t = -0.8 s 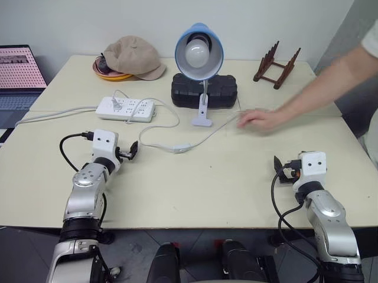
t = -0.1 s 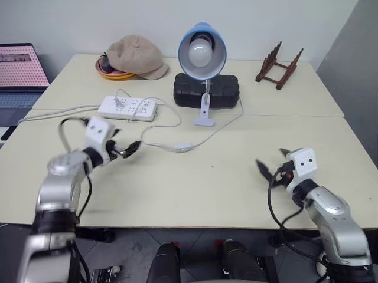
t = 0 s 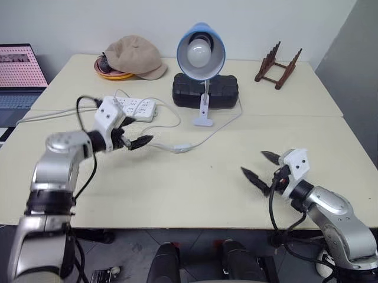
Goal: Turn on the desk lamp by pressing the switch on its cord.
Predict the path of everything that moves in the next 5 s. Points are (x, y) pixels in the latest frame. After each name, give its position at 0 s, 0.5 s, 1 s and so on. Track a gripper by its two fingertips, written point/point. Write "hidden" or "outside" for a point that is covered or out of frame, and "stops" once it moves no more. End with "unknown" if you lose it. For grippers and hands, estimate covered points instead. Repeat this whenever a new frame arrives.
white inline cord switch: (182, 148) (182, 148) (182, 148) (185, 146) (207, 144) (217, 152) (217, 155) (217, 154) (213, 154) (209, 156) (210, 159)
left gripper: (154, 136)/(136, 120) (171, 156)/(166, 136) (178, 159)/(177, 145) (183, 153)/(181, 145) (207, 154)/(204, 150) (218, 163)/(215, 159) (218, 167)/(215, 163) (218, 167)/(215, 163) (213, 165)/(210, 160) (208, 164)/(205, 156) (206, 166)/(205, 154)
right gripper: (241, 167)/(261, 152) (229, 184)/(247, 166) (225, 191)/(242, 172) (223, 187)/(241, 170) (223, 162)/(231, 159) (214, 152)/(221, 156) (213, 151)/(220, 156) (212, 154)/(219, 157) (225, 170)/(236, 165) (231, 181)/(248, 166) (229, 185)/(247, 166)

